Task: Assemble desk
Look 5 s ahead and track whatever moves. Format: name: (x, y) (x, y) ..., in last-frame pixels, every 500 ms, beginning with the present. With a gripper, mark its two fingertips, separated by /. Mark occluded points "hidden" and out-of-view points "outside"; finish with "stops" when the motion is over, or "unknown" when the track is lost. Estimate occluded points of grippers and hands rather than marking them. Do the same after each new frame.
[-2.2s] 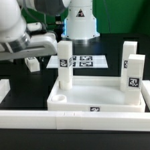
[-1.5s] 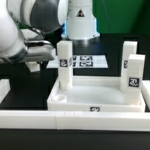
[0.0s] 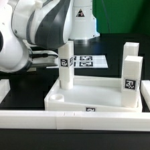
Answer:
white desk leg: (30, 61) (29, 60) (29, 46) (30, 47) (33, 50) (35, 50) (30, 49) (22, 51) (33, 55) (38, 57) (49, 59)
gripper: (26, 66)/(35, 65) (24, 63)/(34, 62) (24, 50)/(34, 48) (26, 47)/(36, 45) (23, 47)/(33, 46) (25, 43)/(35, 41) (20, 38)/(31, 37) (13, 33)/(25, 32) (30, 36)/(43, 35) (34, 36)/(48, 34) (43, 37)/(58, 35)

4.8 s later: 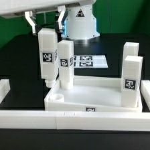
white desk leg: (49, 57) (51, 61) (53, 66) (54, 70) (55, 70) (55, 71) (55, 71) (57, 72) (56, 73) (54, 74) (54, 74)
gripper: (42, 36)/(56, 34) (43, 38)/(58, 36) (47, 46)/(62, 45) (47, 48)/(62, 47) (47, 49)/(62, 48) (48, 49)/(63, 48) (48, 49)/(63, 48) (52, 51)/(67, 50) (51, 52)/(66, 51) (45, 52)/(60, 52) (41, 53)/(64, 53)

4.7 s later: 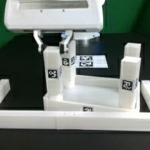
white desk leg: (54, 73) (54, 74) (53, 74) (53, 74) (53, 74) (53, 74) (53, 74) (53, 74) (53, 74) (54, 74) (59, 75)
white desk top with legs: (96, 90) (96, 90) (96, 90) (96, 90) (96, 90) (96, 90) (96, 90) (96, 90) (96, 90) (97, 89) (100, 87)
gripper: (46, 53)/(60, 53) (37, 54)/(65, 53) (36, 45)/(67, 43) (34, 51)/(65, 49) (43, 56)/(71, 53) (42, 59)/(71, 56) (39, 58)/(70, 57) (42, 60)/(60, 59) (44, 60)/(58, 59) (46, 59)/(58, 61) (53, 60)/(60, 63)

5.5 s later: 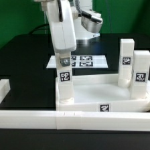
white desk leg: (64, 75) (61, 76) (61, 76) (61, 76) (62, 76) (63, 76) (63, 76) (64, 76) (64, 76) stops
gripper: (64, 60)/(65, 64) (63, 59)/(67, 66) (56, 60)/(74, 66) (50, 62)/(77, 64) (47, 64)/(78, 61) (55, 64)/(69, 62) (56, 64)/(69, 62) (57, 63)/(69, 64) (61, 62)/(67, 66) (65, 62)/(67, 66) (58, 61)/(73, 68)

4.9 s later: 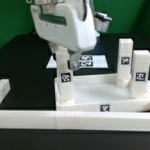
gripper: (60, 61)/(72, 68) (54, 63)/(78, 67) (49, 65)/(80, 64) (48, 66)/(79, 64) (57, 65)/(70, 64) (58, 64)/(68, 66) (61, 64)/(66, 68) (59, 62)/(72, 69) (51, 65)/(77, 67) (47, 66)/(78, 65) (49, 67)/(74, 64)

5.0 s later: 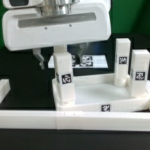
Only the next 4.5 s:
gripper: (49, 67)/(74, 64) (54, 66)/(68, 65) (57, 65)/(70, 66) (63, 65)/(71, 68) (62, 64)/(74, 70) (55, 65)/(80, 69) (51, 67)/(82, 67) (49, 67)/(81, 64) (57, 67)/(71, 65) (58, 66)/(72, 66)

